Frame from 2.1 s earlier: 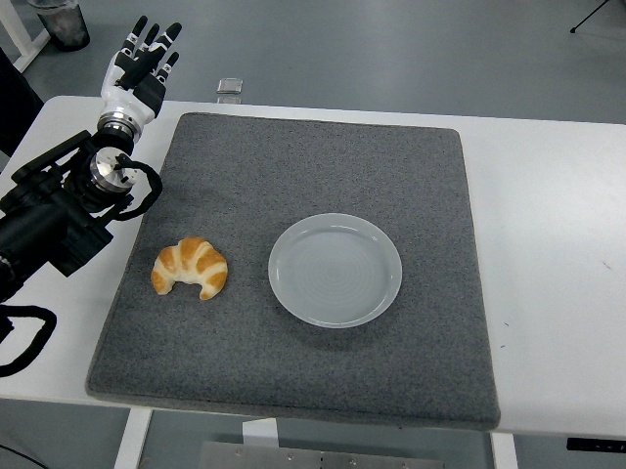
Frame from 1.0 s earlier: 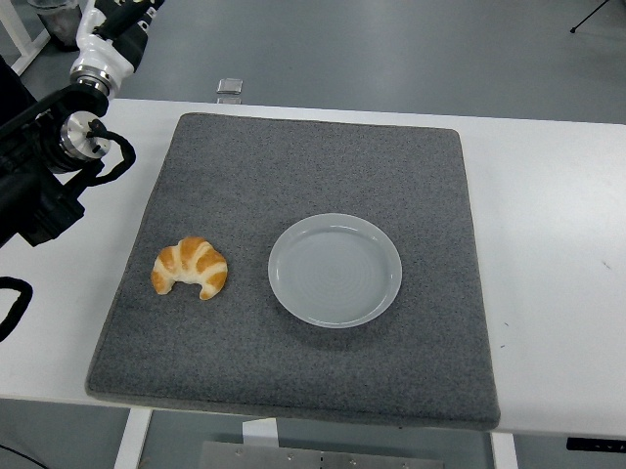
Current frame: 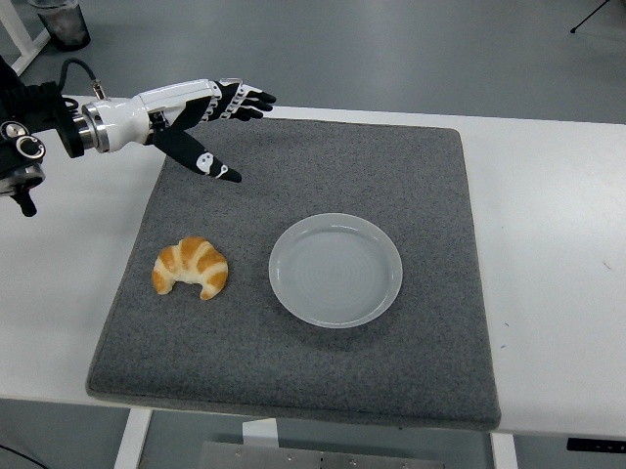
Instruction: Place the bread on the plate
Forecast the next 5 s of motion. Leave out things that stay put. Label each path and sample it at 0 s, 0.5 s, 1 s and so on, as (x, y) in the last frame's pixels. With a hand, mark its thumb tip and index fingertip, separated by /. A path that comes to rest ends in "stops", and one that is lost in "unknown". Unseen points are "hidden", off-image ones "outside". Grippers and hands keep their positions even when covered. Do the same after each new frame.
croissant: (191, 267) (191, 267) (191, 267) (191, 267) (191, 267) (191, 267) (191, 267) (190, 267) (187, 267) (186, 250) (207, 170)
black and white robot hand: (240, 179)/(275, 99) (203, 247)/(261, 182) (178, 273)/(244, 215) (169, 278)/(237, 225) (175, 279)/(242, 228) (181, 289)/(248, 240) (178, 292)/(246, 244) (176, 288)/(241, 246) (182, 280)/(226, 253) (185, 260)/(222, 237) (207, 182)/(244, 153)

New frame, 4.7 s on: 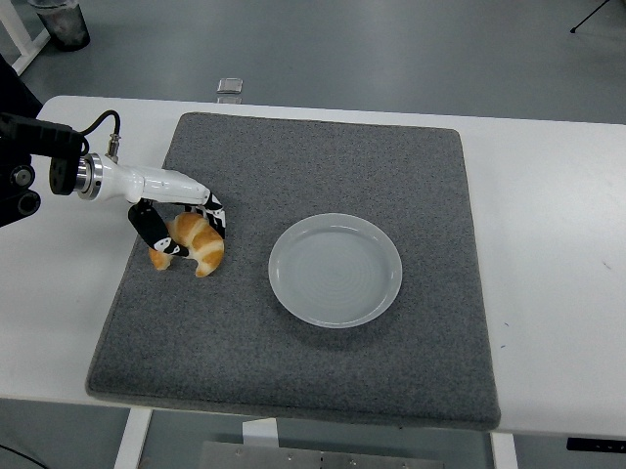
croissant: (188, 243) (218, 129) (276, 133) (319, 172) (330, 232) (330, 253) (327, 266) (322, 262) (326, 256) (333, 250) (332, 252)
black and white robot hand: (188, 253)/(224, 231) (218, 141)/(256, 109) (276, 147)/(317, 114) (318, 185)/(362, 156) (329, 243)/(373, 223) (329, 263)/(370, 245) (326, 275)/(365, 258) (321, 271)/(359, 253) (325, 268)/(374, 240) (338, 257)/(406, 200) (367, 169)/(406, 83)

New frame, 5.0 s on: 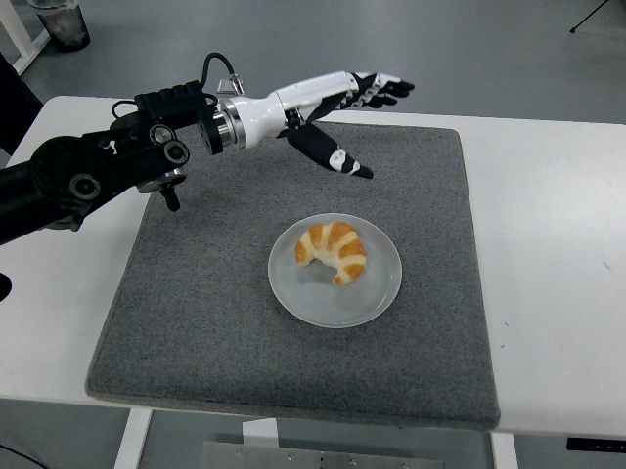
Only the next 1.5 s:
black and white robot hand: (372, 176)/(414, 86) (270, 29)/(244, 14) (234, 5)/(194, 0) (211, 19)/(173, 12)

